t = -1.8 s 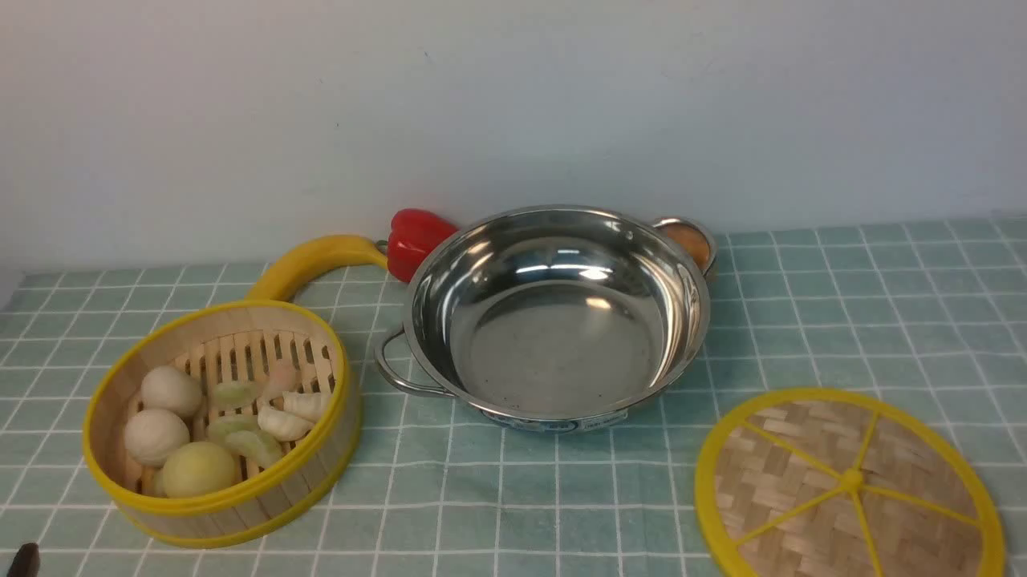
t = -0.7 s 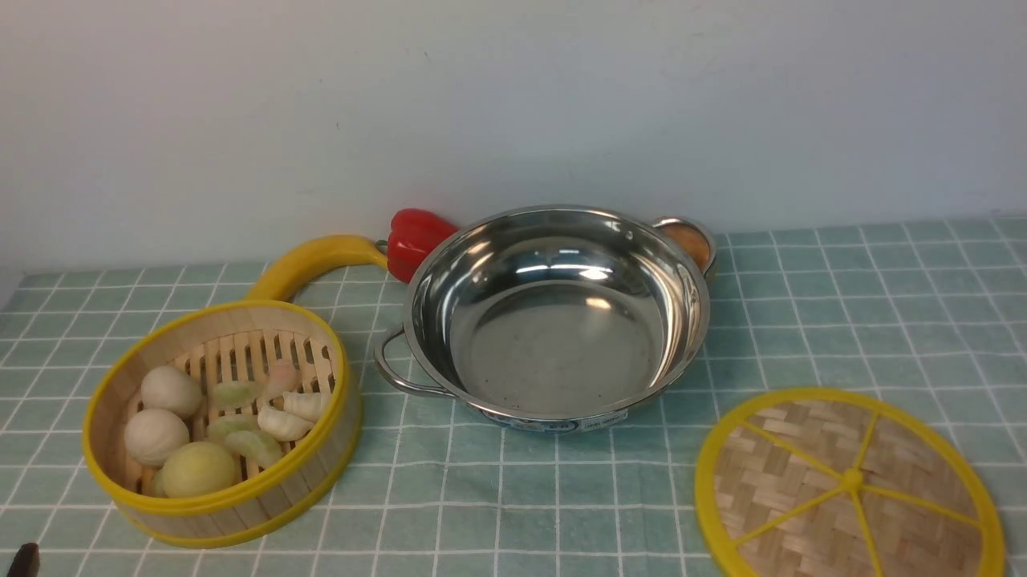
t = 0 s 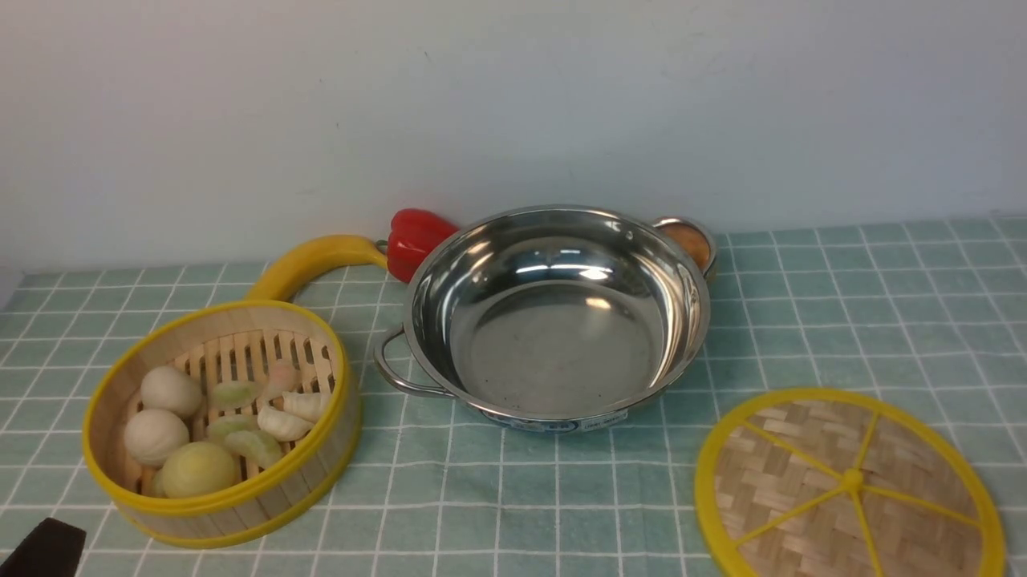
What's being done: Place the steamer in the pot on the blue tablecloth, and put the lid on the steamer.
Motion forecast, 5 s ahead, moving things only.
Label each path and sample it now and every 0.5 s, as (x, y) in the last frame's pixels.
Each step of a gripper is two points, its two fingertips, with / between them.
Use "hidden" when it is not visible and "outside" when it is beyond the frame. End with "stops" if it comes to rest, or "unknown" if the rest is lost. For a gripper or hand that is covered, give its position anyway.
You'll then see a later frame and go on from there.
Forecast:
yellow-rimmed bamboo steamer with dumplings: (223, 422) (223, 422) (223, 422) (223, 422) (223, 422) (223, 422) (223, 422) (223, 422) (218, 421) (193, 420) (276, 318)
robot's left gripper: (52, 553)/(64, 532) outside outside outside (17, 282)/(57, 280) outside (8, 379)/(39, 364) (74, 421)/(102, 406) (85, 441)/(112, 429) (73, 445)/(84, 440) outside

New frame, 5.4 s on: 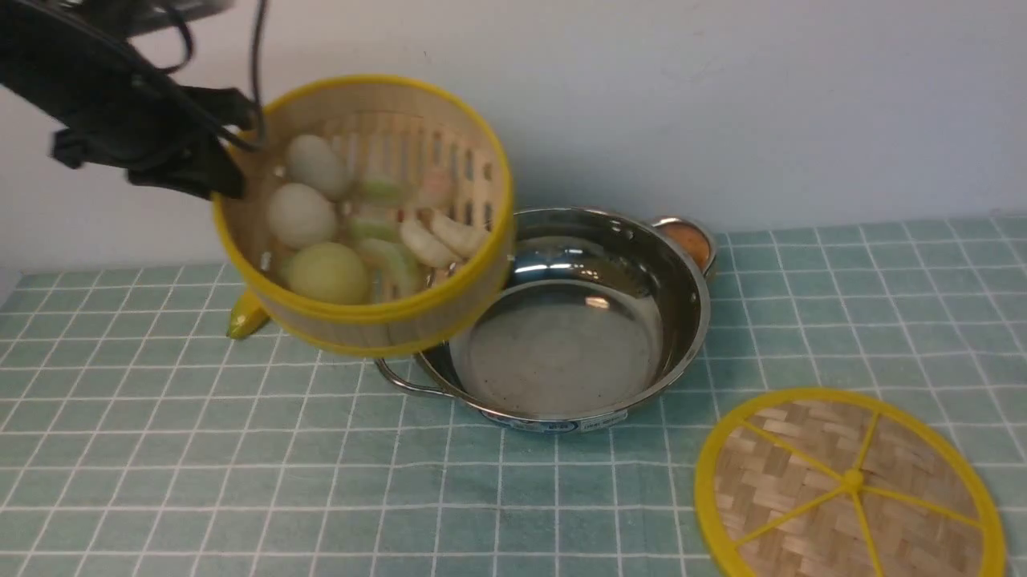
yellow-rimmed bamboo steamer with dumplings: (364, 216) (494, 271) (548, 300) (550, 309) stops
yellow-rimmed woven bamboo lid: (850, 494) (850, 494) (850, 494) (850, 494) (850, 494) (850, 494) (850, 494) (850, 494) (850, 494) (850, 494) (842, 420)
robot's left gripper: (243, 195)/(255, 193) (424, 249)/(435, 248) (437, 276)/(447, 275) (440, 278)/(455, 276) (432, 190)/(480, 181) outside outside outside outside outside outside
robot's right gripper: outside outside outside outside outside outside (898, 176)/(918, 178) (873, 429)/(897, 416) (844, 417)/(883, 403) (829, 480)/(865, 466) (874, 502)/(891, 495)

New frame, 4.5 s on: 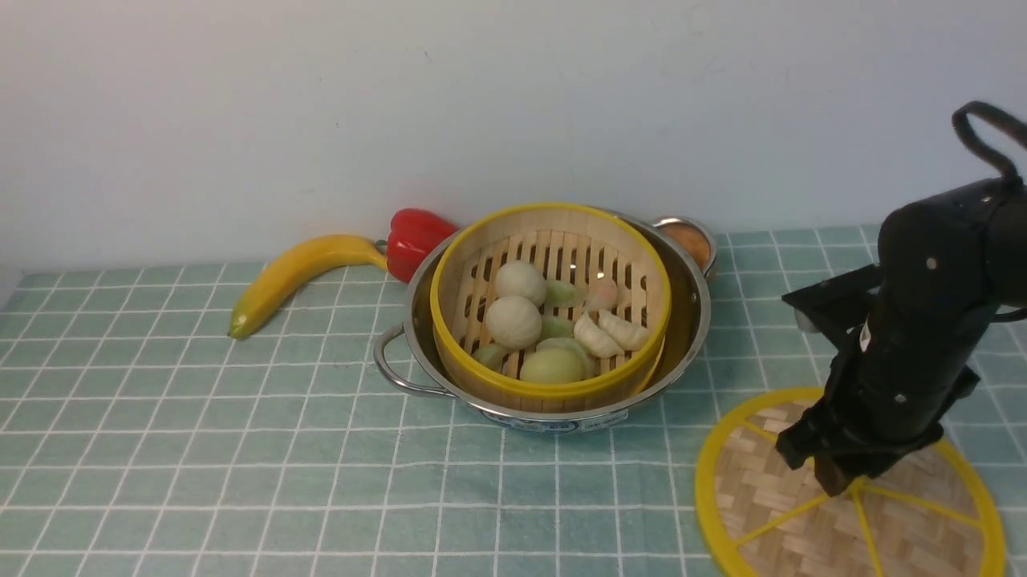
yellow-rimmed woven bamboo lid: (850, 494) (841, 415) (807, 350) (702, 322) (597, 293) (560, 288) (556, 292) stops
robot's right gripper: (828, 483)/(865, 469) (879, 501)/(897, 494) (783, 278)/(801, 273) (597, 227)/(613, 223) (571, 256)/(585, 252) (559, 257)/(573, 251) (547, 268)/(561, 263) (547, 268)/(560, 262) (548, 267)/(561, 262) (545, 254)/(559, 249) (544, 259)/(558, 254)

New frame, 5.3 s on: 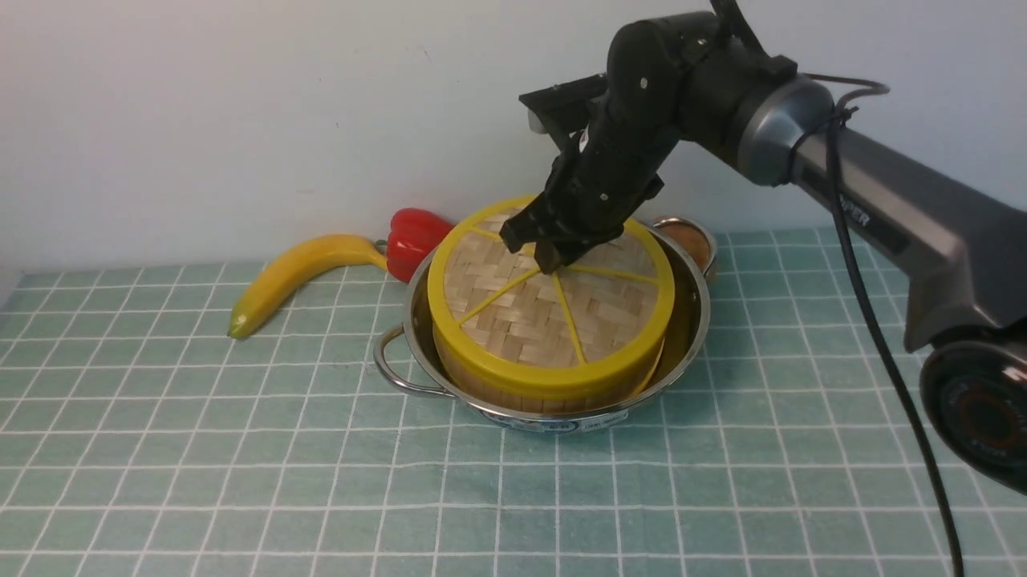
robot's right gripper: (542, 263)/(555, 258) (528, 260)/(559, 249) outside outside (949, 324)/(965, 315) (961, 306)/(981, 296) outside outside stops

